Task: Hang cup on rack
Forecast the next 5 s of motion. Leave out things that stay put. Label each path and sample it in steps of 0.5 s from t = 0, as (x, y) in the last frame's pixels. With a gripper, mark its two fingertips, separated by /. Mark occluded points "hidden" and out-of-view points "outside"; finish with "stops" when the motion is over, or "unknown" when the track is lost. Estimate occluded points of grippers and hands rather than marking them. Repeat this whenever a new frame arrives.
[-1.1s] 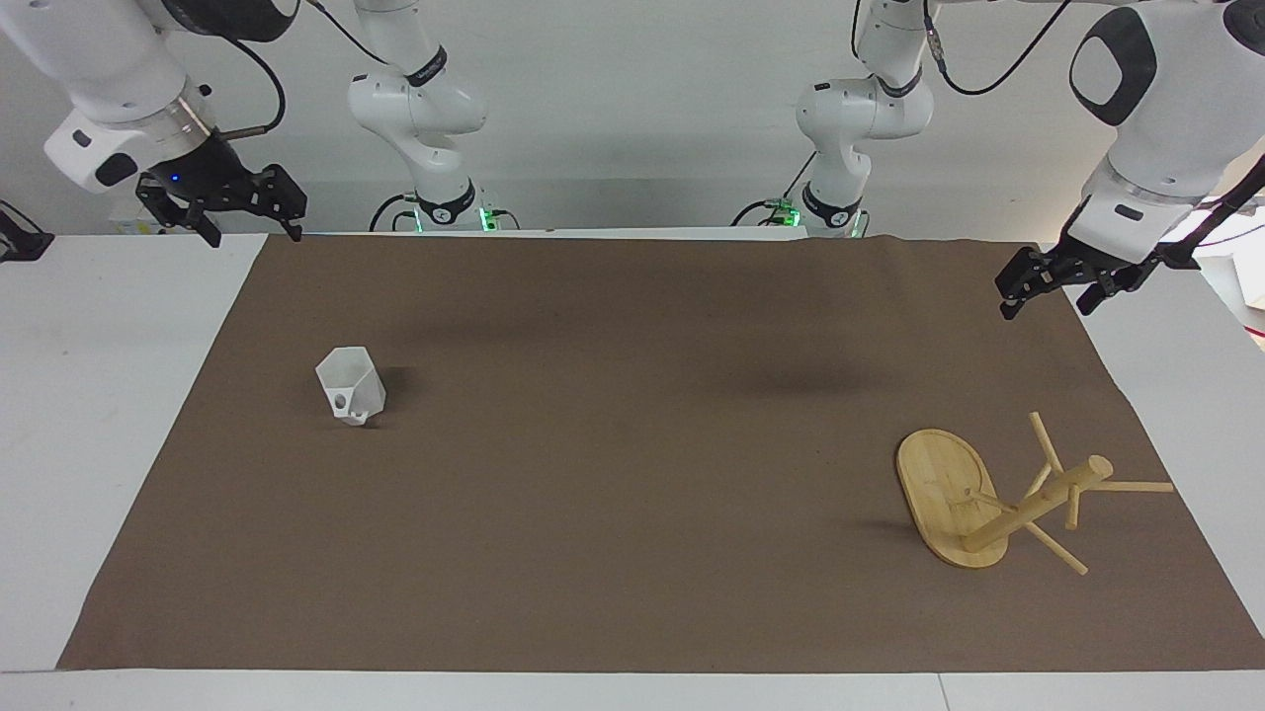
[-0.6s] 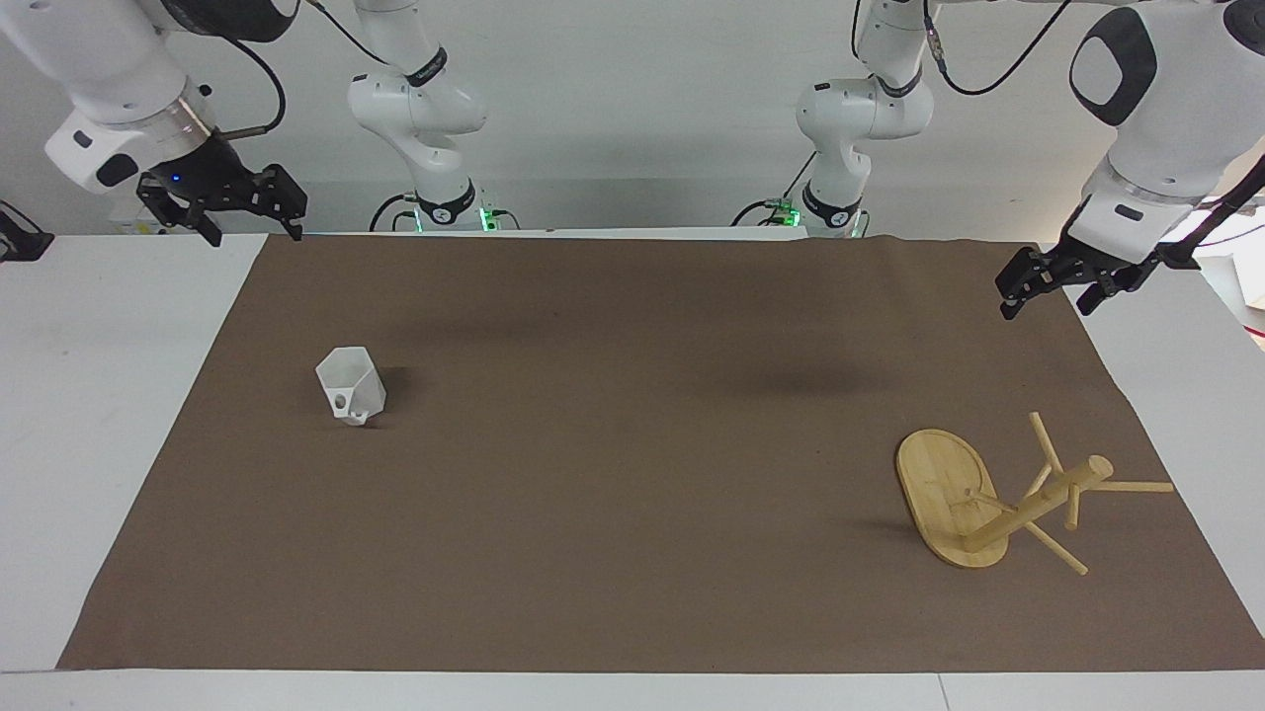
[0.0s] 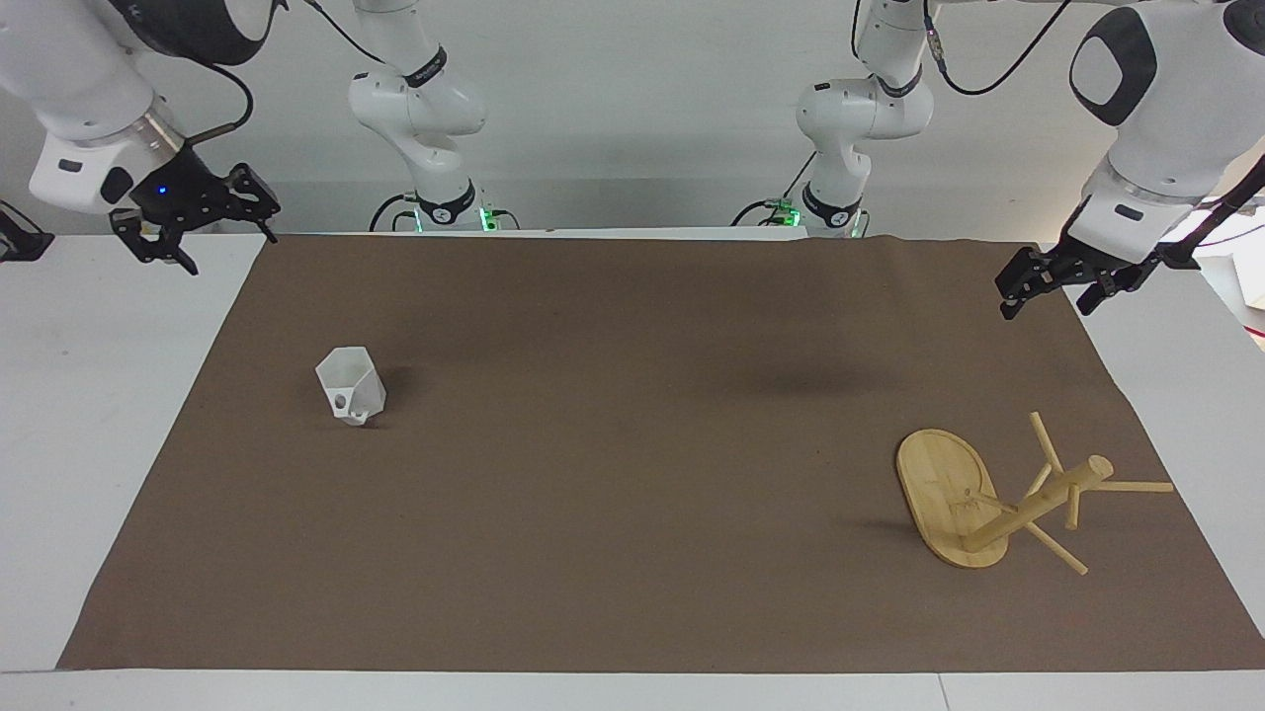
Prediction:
white faceted cup: (350, 385) (350, 385) (350, 385) (350, 385) (352, 385) (355, 382) (376, 375) (485, 376) (606, 373) (645, 366) (643, 367)
robot's left gripper: (1012, 313)/(1083, 308) (1012, 313)/(1083, 308) (1012, 313)/(1083, 308) (1012, 313)/(1083, 308) (1012, 313)/(1083, 308) (1012, 313)/(1083, 308) (998, 311)/(1069, 307) (975, 302)/(1044, 297) (742, 293)/(806, 287) (674, 340)/(729, 333) (662, 364)/(702, 358)
robot's right gripper: (197, 267)/(270, 239) (186, 363)/(227, 309) (282, 426)/(298, 372) (331, 406)/(343, 359) (337, 401)/(349, 356) (367, 408)/(376, 363) (389, 397)/(395, 358) (496, 397)/(497, 354) (634, 405)/(639, 360) (654, 396)/(659, 352) (652, 397)/(658, 353)

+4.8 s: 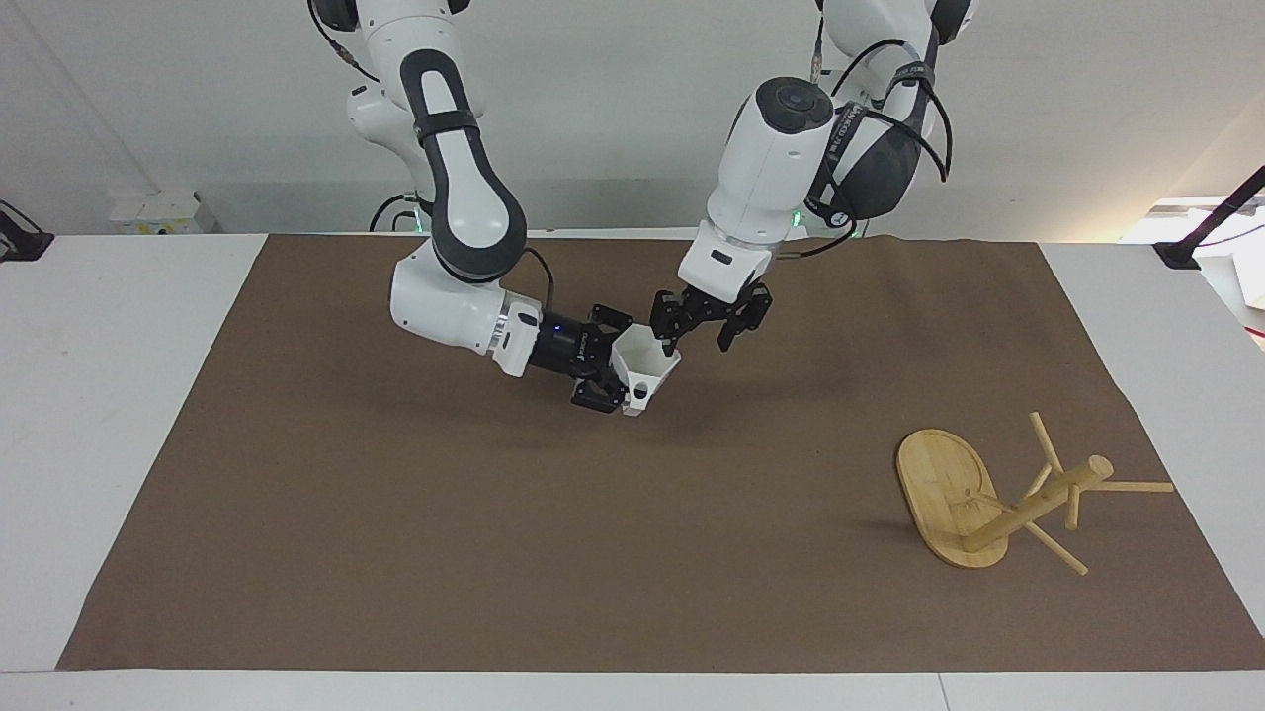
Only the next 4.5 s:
white faceted cup: (644, 367) (642, 367) (641, 370) (650, 379) (775, 472) (874, 477) (933, 483) (951, 487) (965, 497) (973, 504)
robot's left gripper: (668, 355)/(719, 349) (661, 366)/(673, 364) (665, 367)/(668, 366) (673, 374)/(676, 373) (798, 457)/(799, 456) (898, 463)/(899, 462) (948, 463)/(949, 462) (964, 462)/(965, 461) (976, 444)/(990, 426) (1004, 332)/(1055, 313)
robot's right gripper: (652, 397)/(658, 353) (651, 398)/(658, 353) (649, 400)/(656, 354) (572, 413)/(581, 357) (410, 409)/(425, 352) (303, 377)/(348, 325) (258, 272)/(328, 252) (212, 236)/(290, 233) (225, 237)/(302, 234) (227, 238)/(303, 235)

